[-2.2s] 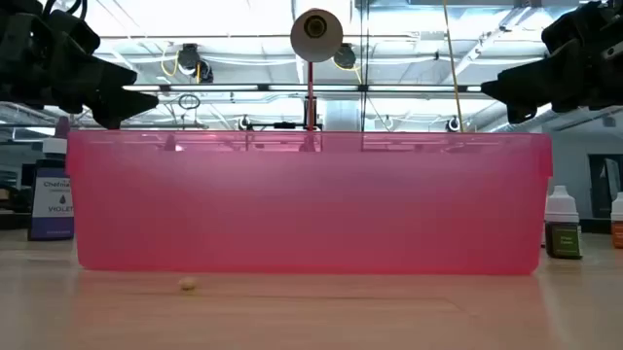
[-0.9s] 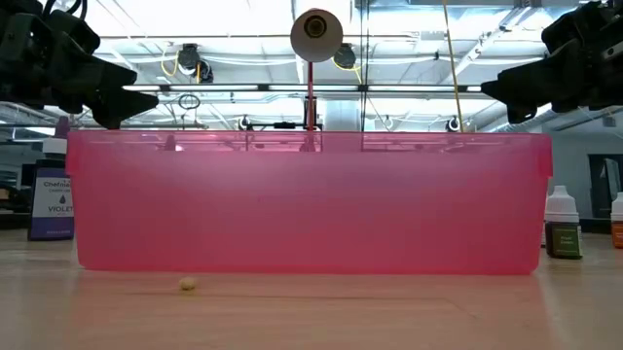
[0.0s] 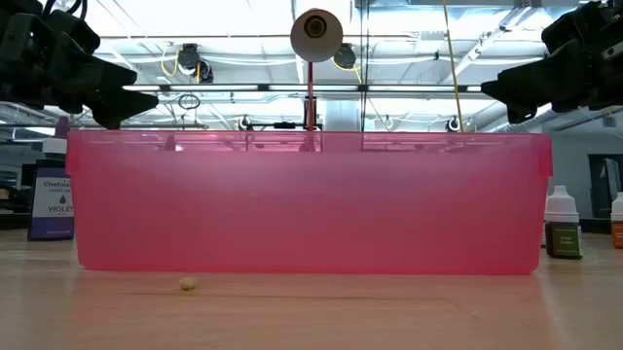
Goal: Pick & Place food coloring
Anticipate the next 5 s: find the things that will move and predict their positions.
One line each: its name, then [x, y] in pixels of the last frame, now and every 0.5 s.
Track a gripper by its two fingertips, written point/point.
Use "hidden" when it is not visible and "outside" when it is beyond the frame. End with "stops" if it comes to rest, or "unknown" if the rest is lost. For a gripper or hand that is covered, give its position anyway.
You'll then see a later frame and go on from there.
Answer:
robot's right gripper: [495, 96]/[484, 104] [495, 96]/[484, 104] [495, 96]/[484, 104] [495, 96]/[484, 104] [495, 96]/[484, 104] [494, 81]/[482, 92] [472, 73]/[470, 82] [464, 93]/[475, 96] [480, 171]/[487, 164] [486, 217]/[495, 211] [485, 226]/[496, 220]

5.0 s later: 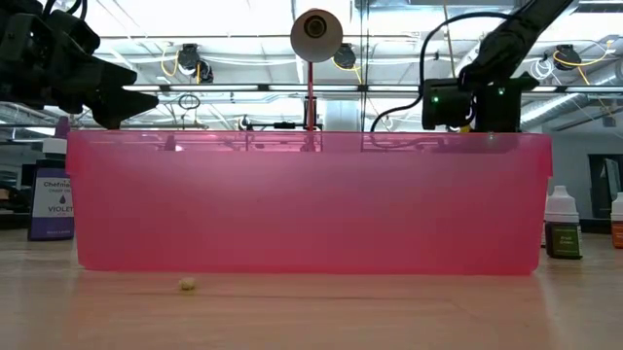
robot's right gripper: [485, 226]/[496, 220] [478, 226]/[488, 221] [479, 224]/[481, 222] [444, 166]/[446, 166] outside/[345, 4] [306, 84]/[305, 87] [363, 239]/[359, 236] [366, 241]/[355, 233] [358, 110]/[354, 112] [381, 121]/[390, 120] [388, 179]/[396, 177]

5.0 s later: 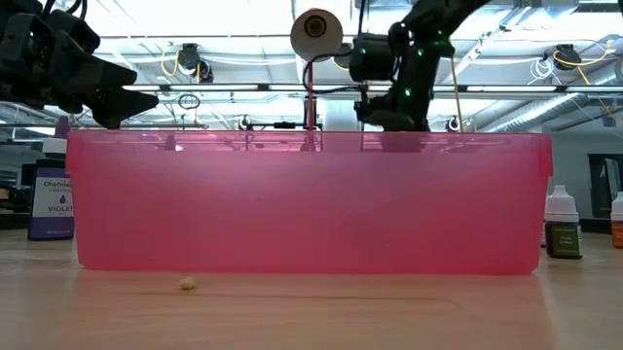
robot's right gripper: [388, 179]/[396, 177] [389, 203]/[397, 201] [391, 227]/[397, 223] [392, 225]/[396, 223] [371, 178]/[372, 177] [337, 7]/[337, 9] [361, 112]/[358, 112] [399, 220]/[396, 218] [398, 238]/[392, 232] [393, 185]/[386, 184] [416, 108]/[421, 110]

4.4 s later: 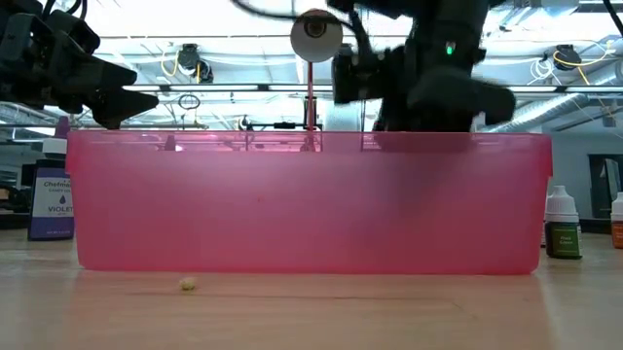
orange food coloring bottle: hidden hidden hidden hidden hidden hidden hidden hidden hidden [428, 226] [413, 233]
robot's right gripper: [396, 214]/[388, 208] [408, 102]/[410, 106] [415, 152]/[421, 156] [428, 197]/[432, 198] [424, 202]/[428, 202] [429, 233]/[432, 230] [426, 228]/[429, 226] [406, 186]/[406, 187] [353, 73]/[352, 77] [421, 215]/[414, 212] [413, 232]/[400, 228]

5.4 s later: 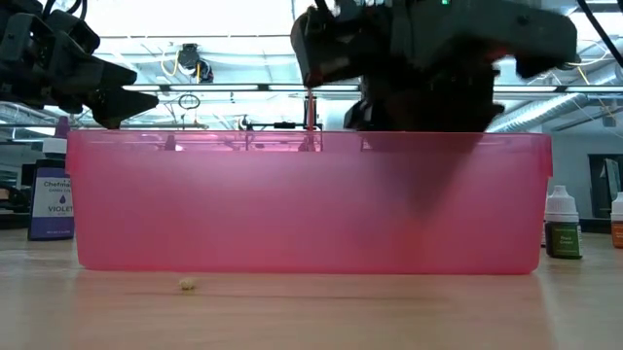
robot's right gripper: [412, 219]/[393, 215] [422, 107]/[412, 110] [466, 136]/[458, 126] [487, 185]/[485, 178] [480, 207]/[479, 201] [480, 208]/[479, 202] [480, 205]/[480, 204] [480, 204]/[480, 203] [415, 122]/[415, 122] [420, 107]/[420, 107] [496, 136]/[502, 131]

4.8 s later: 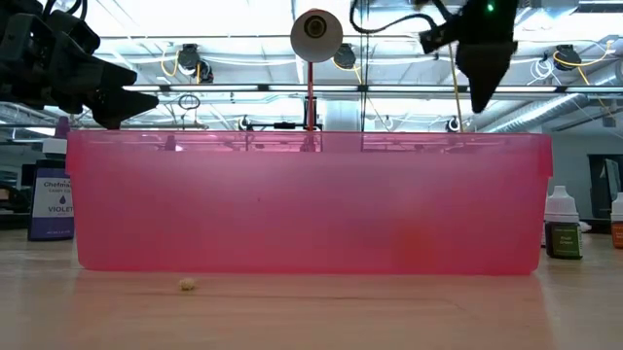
yellow food coloring bottle: [571, 227] [571, 227] [571, 227] hidden hidden hidden [410, 104] [413, 82] [415, 66] [402, 68] [406, 89]
robot's left gripper: [162, 101]/[142, 78] [162, 101]/[142, 78] [162, 101]/[142, 78] [162, 101]/[142, 78] [162, 101]/[142, 78] [162, 101]/[142, 78] [162, 101]/[142, 78] [164, 78]/[145, 48] [165, 72]/[154, 34] [197, 97]/[192, 61] [358, 44]/[363, 15]
robot's right gripper: [479, 110]/[480, 107] [536, 187]/[548, 180] [555, 208]/[574, 202] [571, 222]/[580, 218] [565, 225]/[568, 223] [470, 179]/[472, 179] [408, 104]/[409, 106] [412, 78]/[410, 80] [415, 70]/[412, 72] [403, 73]/[400, 75] [406, 99]/[403, 101]

